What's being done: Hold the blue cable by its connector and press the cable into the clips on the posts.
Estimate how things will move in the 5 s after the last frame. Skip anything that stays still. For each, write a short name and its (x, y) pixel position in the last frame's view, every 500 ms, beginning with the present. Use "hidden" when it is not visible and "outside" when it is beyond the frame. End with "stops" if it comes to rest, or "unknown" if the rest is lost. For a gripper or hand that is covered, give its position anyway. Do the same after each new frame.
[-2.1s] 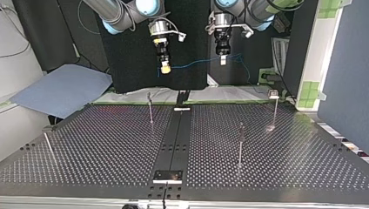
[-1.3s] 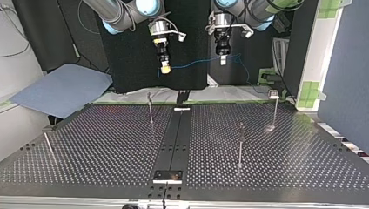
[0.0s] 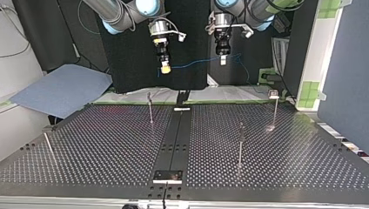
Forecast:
robot's left gripper: (223, 64) (223, 64) (223, 64) (223, 64) (223, 64) (223, 64) (223, 63) (225, 50) (226, 51) (228, 54) (233, 59)
robot's right gripper: (166, 68) (166, 68) (166, 68) (166, 68) (166, 68) (166, 66) (166, 65) (166, 65) (165, 68) (166, 72) (167, 76)

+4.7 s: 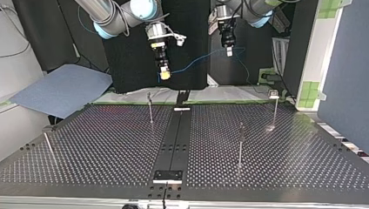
blue cable: (221, 62) (224, 69) (226, 76) (229, 84) (231, 91) (233, 95) (234, 99) (236, 104) (238, 110) (238, 113) (239, 115)
robot's left gripper: (230, 55) (235, 64) (243, 79) (243, 90) (252, 103) (253, 109) (252, 108) (254, 112) (257, 119) (254, 120) (257, 126)
robot's right gripper: (166, 74) (169, 77) (174, 83) (181, 89) (184, 95) (187, 100) (188, 103) (189, 108) (188, 117) (186, 120) (191, 123)

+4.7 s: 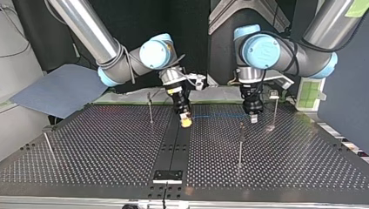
blue cable: (238, 113) (239, 116) (240, 118) (239, 120) (238, 122) (238, 124) (237, 125) (237, 125) (236, 124) (236, 122) (236, 120)
robot's left gripper: (255, 121) (259, 127) (262, 132) (261, 138) (264, 147) (265, 149) (262, 147) (264, 142) (257, 137) (259, 135) (258, 130)
robot's right gripper: (187, 119) (192, 126) (192, 127) (189, 132) (183, 136) stops

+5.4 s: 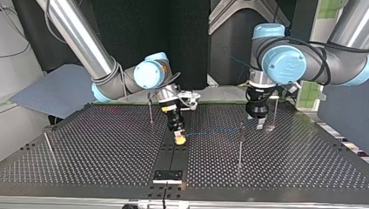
robot's left gripper: (256, 123) (251, 122) (247, 120) (246, 120) (242, 119) (234, 120) (229, 123) (227, 129) (222, 133) (223, 137) (225, 135)
robot's right gripper: (181, 137) (182, 136) (181, 136) (180, 136) (178, 137) (172, 139) stops

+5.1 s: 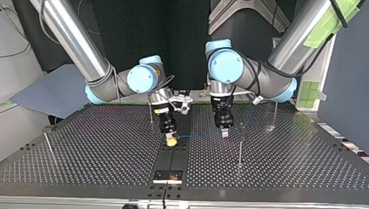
blue cable: (232, 121) (232, 121) (232, 121) (232, 121) (232, 121) (231, 119) (227, 117) (224, 113) (222, 109) (220, 106) (219, 104)
robot's left gripper: (225, 135) (224, 135) (223, 135) (221, 134) (221, 139) (219, 139) (209, 131) (195, 119) (189, 113) (183, 107) (179, 102)
robot's right gripper: (173, 138) (173, 137) (174, 137) (173, 137) (173, 137) (172, 135) (158, 125) (150, 113) (148, 105) (145, 97) (142, 94)

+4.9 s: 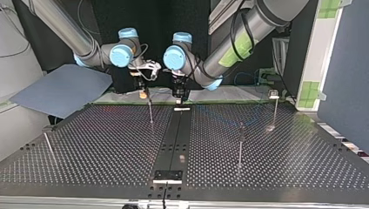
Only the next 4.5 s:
blue cable: (219, 104) (218, 103) (216, 102) (216, 101) (215, 100) (214, 100) (213, 101) (212, 102) stops
robot's left gripper: (179, 103) (176, 99) (171, 99) (173, 93) (172, 90) (168, 92) (163, 93) (161, 94) (158, 97) (158, 99)
robot's right gripper: (144, 92) (136, 93) (135, 91) (133, 89) (131, 90) (127, 91) (122, 92) (119, 95) (116, 96) (116, 96)

